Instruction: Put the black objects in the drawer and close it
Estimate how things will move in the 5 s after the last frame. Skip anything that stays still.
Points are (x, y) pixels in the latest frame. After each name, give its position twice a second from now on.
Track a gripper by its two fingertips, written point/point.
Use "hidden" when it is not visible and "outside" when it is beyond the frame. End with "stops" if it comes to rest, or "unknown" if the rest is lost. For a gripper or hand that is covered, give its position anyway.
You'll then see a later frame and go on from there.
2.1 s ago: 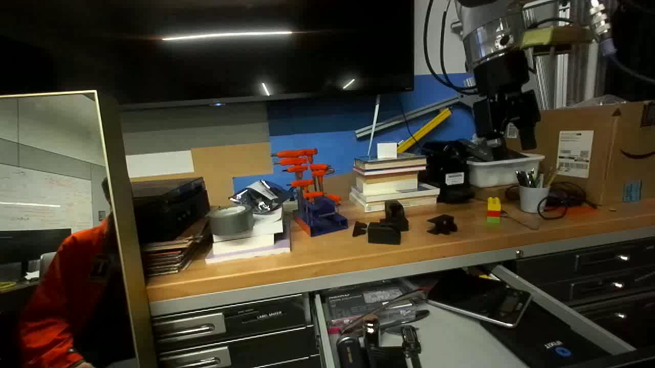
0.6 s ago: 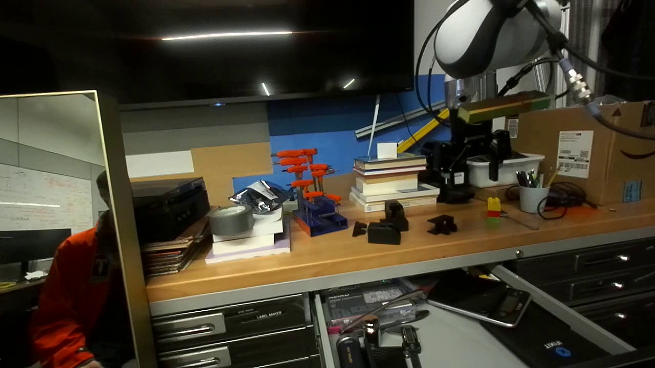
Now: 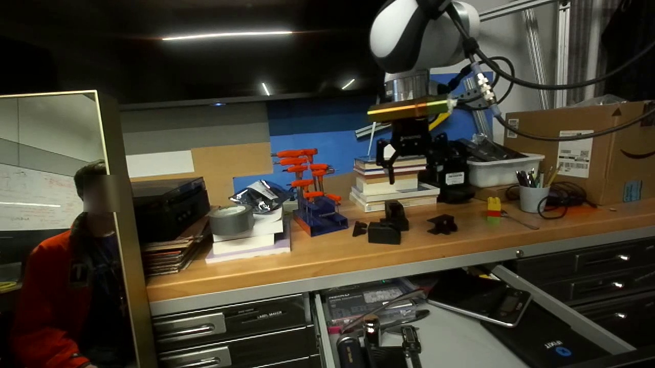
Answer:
black angular bracket: (442, 224) (442, 224) (442, 224) (442, 224) (442, 224) (442, 224) (442, 224) (442, 224) (442, 224) (441, 226) (452, 239)
gripper: (435, 182)/(395, 183) (405, 188)/(374, 184) (406, 192)/(385, 184) (469, 213)/(447, 203) (490, 228)/(466, 218) (461, 220)/(436, 210) (449, 223)/(422, 214) (451, 225)/(423, 217) (448, 231)/(428, 225) (444, 232)/(432, 229) (457, 243)/(443, 242)

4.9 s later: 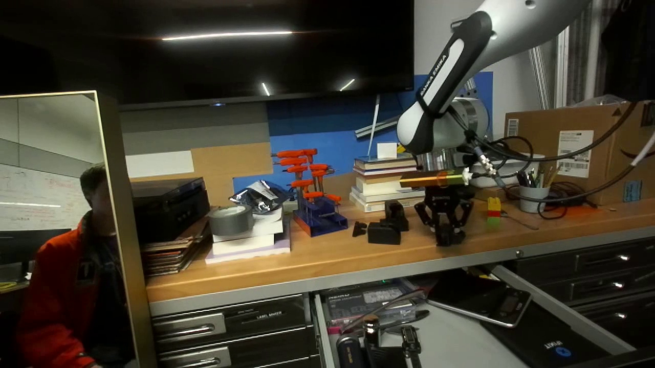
black angular bracket: (449, 235) (473, 263) (487, 306) (491, 338) (492, 354) (491, 360) stops
gripper: (455, 241)/(441, 240) (479, 265)/(462, 265) (494, 307)/(475, 305) (498, 342)/(479, 333) (503, 364)/(485, 352) outside/(481, 357) (500, 342)/(454, 320) (458, 258)/(418, 250) (419, 225)/(382, 222) (397, 226)/(362, 223) (395, 226)/(364, 226)

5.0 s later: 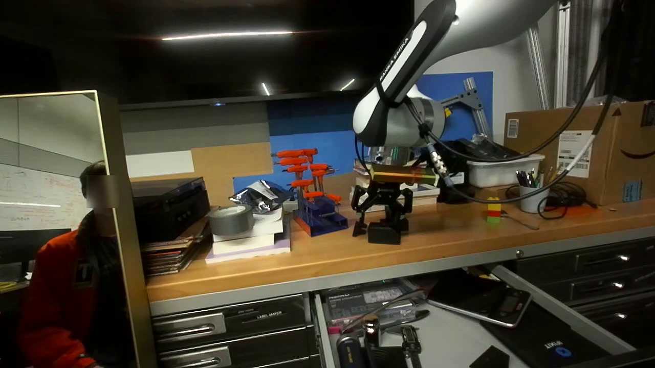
black rectangular block: (384, 233) (384, 232) (380, 231) (375, 230) (382, 230) (390, 231) (413, 258) (436, 291) (444, 314) (444, 331) (445, 349)
gripper: (395, 226)/(364, 226) (391, 228)/(360, 228) (390, 232)/(360, 232) (382, 233)/(365, 233) (380, 236)/(367, 236) (394, 236)/(380, 238) (420, 255)/(404, 259) (445, 295)/(427, 299) (455, 329)/(435, 330) (452, 361)/(432, 356) outside/(433, 364)

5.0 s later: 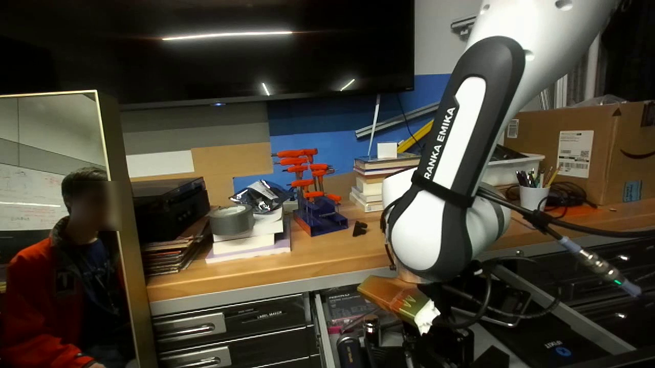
gripper: outside/(433, 364) outside/(448, 367) outside/(444, 363) (462, 358)/(425, 335) (455, 317)/(416, 304) (427, 239)/(389, 238) (403, 217)/(367, 218) (381, 229)/(349, 229) (369, 232)/(338, 233) (369, 233)/(339, 234) (374, 231)/(345, 233)

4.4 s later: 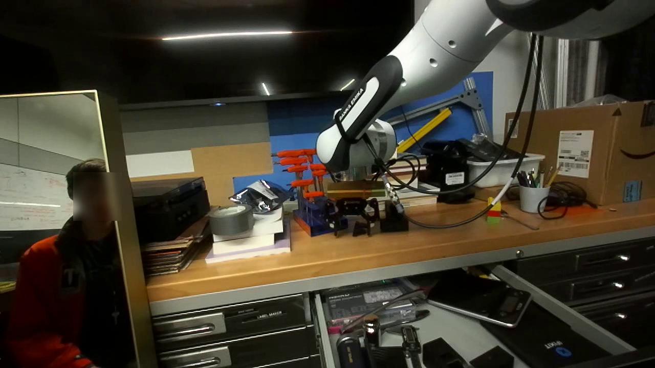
small black clip: (359, 229) (359, 229) (359, 229) (359, 229) (358, 228) (360, 230) (377, 224) (412, 239) (437, 269) (441, 295) (438, 308)
gripper: (368, 233)/(338, 234) (373, 231)/(344, 233) (376, 231)/(347, 233) (374, 232)/(350, 234) (365, 232)/(353, 233) (367, 233)/(355, 234) (383, 227)/(370, 229) (422, 240)/(406, 243) (450, 270)/(432, 272) (453, 302)/(435, 301) (447, 326)/(430, 323)

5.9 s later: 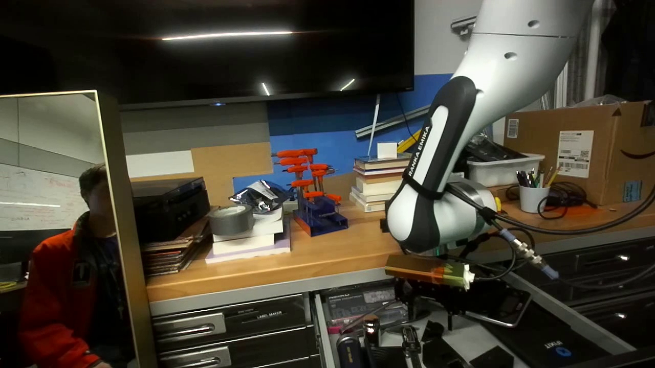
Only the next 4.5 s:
gripper: (448, 327)/(413, 319) (440, 277)/(401, 274) (424, 226)/(387, 226) (423, 211)/(390, 214) (419, 212)/(390, 216) (412, 213)/(384, 215) (412, 214)/(383, 216) (408, 214)/(380, 215) (398, 215)/(384, 215) (400, 216)/(386, 217)

